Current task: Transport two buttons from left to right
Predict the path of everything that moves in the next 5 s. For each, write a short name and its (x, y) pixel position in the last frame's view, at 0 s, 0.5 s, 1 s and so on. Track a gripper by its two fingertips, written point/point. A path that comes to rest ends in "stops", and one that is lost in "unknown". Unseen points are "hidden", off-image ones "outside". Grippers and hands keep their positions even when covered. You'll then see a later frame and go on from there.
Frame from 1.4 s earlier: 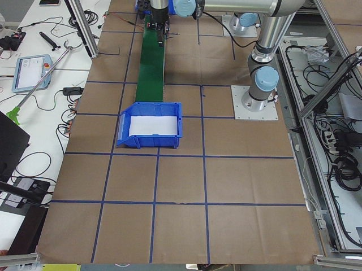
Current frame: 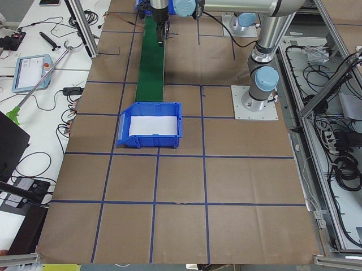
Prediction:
robot's right gripper: (150, 12)/(151, 8) outside outside outside (152, 1)/outside (153, 3)/(153, 0) (153, 4)/(153, 1) (153, 5)/(153, 2) (151, 3)/outside outside outside

